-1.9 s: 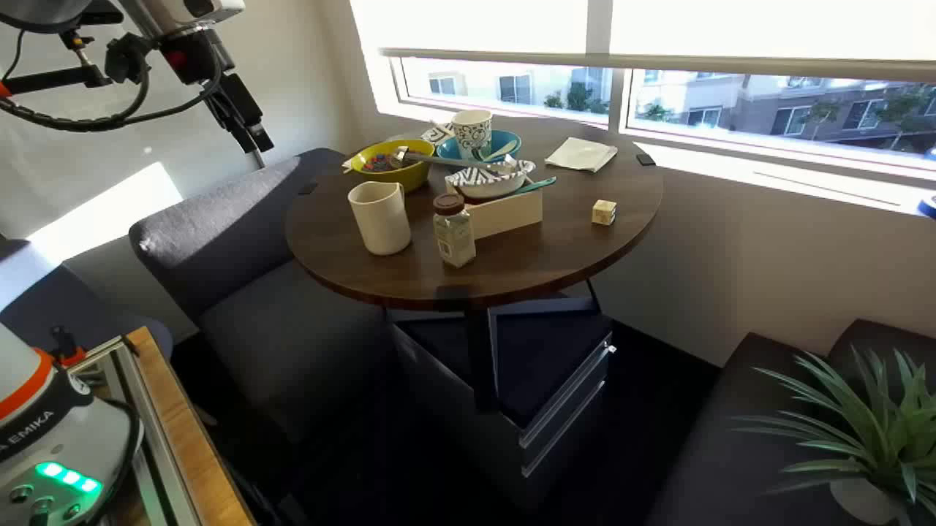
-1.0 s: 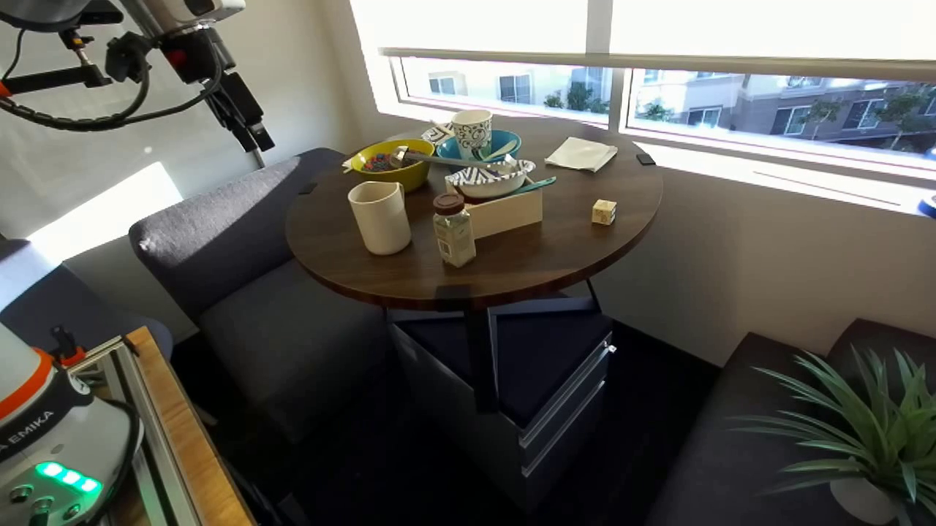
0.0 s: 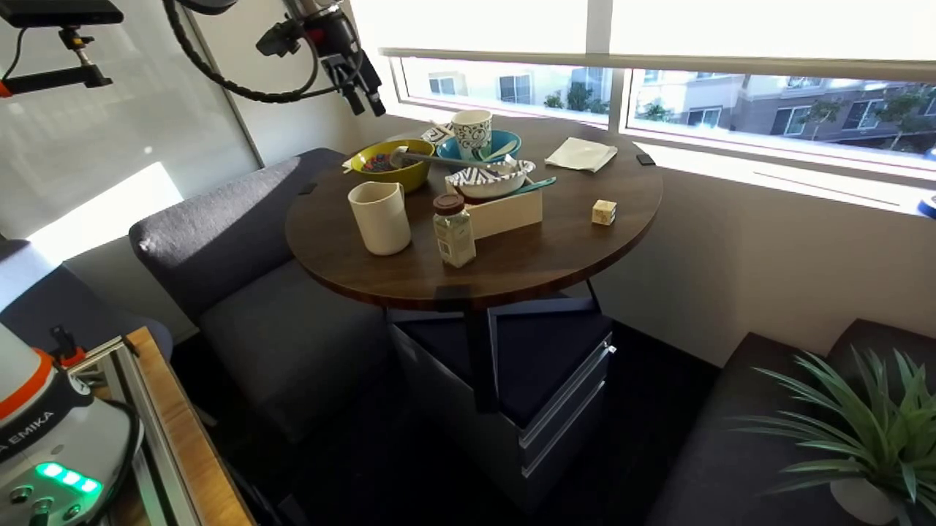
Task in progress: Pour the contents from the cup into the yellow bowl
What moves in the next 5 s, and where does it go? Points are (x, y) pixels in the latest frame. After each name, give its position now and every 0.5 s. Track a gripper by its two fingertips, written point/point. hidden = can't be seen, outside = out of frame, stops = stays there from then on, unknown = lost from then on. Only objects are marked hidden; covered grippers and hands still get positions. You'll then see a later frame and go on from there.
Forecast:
patterned paper cup: (474, 140) (474, 140) (474, 140) (474, 140) (474, 139) (477, 133) (456, 96) (394, 69) (357, 83) (353, 90) (359, 104)
gripper: (382, 114)/(362, 113) (439, 104)/(415, 102) (456, 112)/(429, 108) (464, 117)/(440, 114) (464, 122)/(456, 121) (464, 116)/(463, 116) (447, 74)/(446, 74) (388, 41)/(387, 41) (354, 58)/(354, 57) (354, 71)/(354, 69) (366, 94)/(366, 92)

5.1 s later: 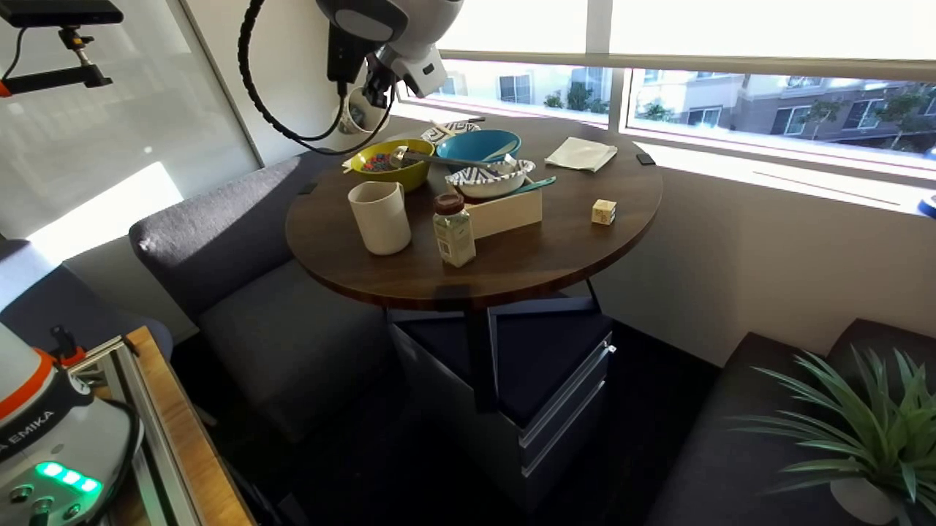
colorful wrapped candies: hidden hidden hidden hidden hidden hidden (384, 134) (384, 149) stops

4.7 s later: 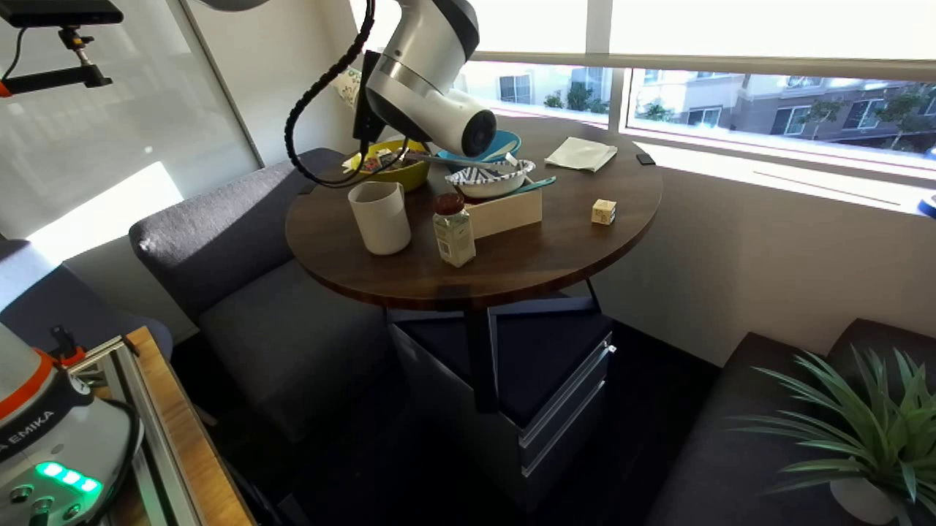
patterned paper cup: (361, 96) (361, 86) (355, 78) (341, 71) (339, 82) (339, 86) (333, 58) (341, 49) (356, 64) (371, 83) (383, 99)
gripper: (372, 85)/(372, 83) (373, 75)/(373, 74) (370, 66)/(370, 65) (334, 30)/(334, 28) (349, 68)/(349, 66) (342, 71)/(342, 70) (328, 27)/(327, 27) (332, 22)/(331, 21) (344, 38)/(343, 37) (370, 68)/(369, 68) (379, 84)/(378, 84)

